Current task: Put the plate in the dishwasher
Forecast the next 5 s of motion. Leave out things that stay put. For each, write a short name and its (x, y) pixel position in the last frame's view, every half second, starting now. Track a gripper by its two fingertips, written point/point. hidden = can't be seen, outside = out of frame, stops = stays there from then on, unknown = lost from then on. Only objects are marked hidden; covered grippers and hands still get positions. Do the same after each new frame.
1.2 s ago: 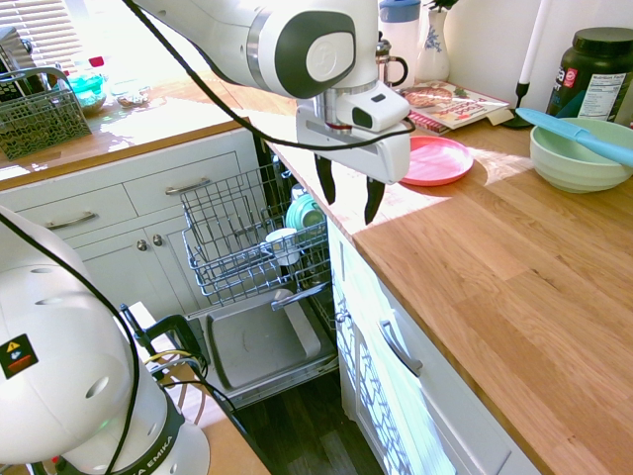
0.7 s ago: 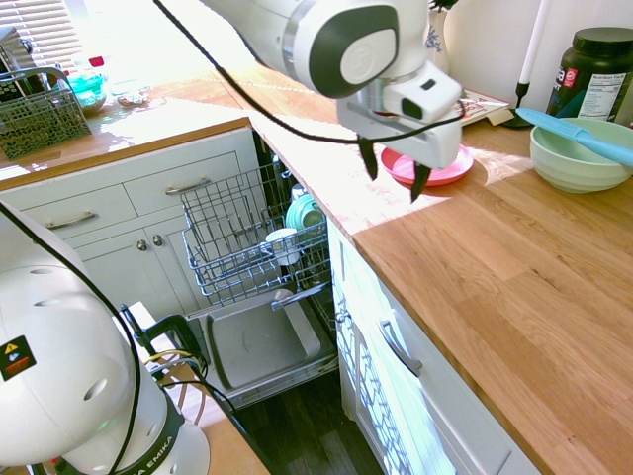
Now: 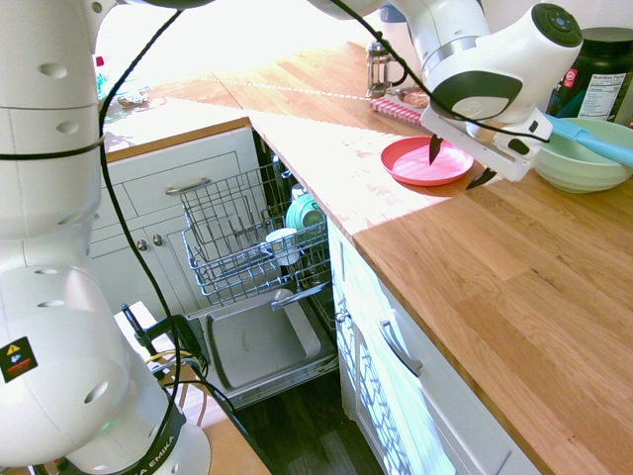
pink plate: (426, 161) (426, 161) (422, 159) (414, 158) (405, 161) (393, 142) (330, 103) (249, 148) (244, 184) (245, 194) (239, 207)
gripper: (401, 218)/(373, 192) (396, 213)/(368, 188) (389, 213)/(365, 190) (381, 210)/(366, 196) (378, 206)/(375, 203) (384, 175)/(384, 175) (324, 86)/(324, 86) (197, 118)/(197, 118) (193, 139)/(193, 139) (191, 155)/(191, 155) (177, 172)/(177, 172)

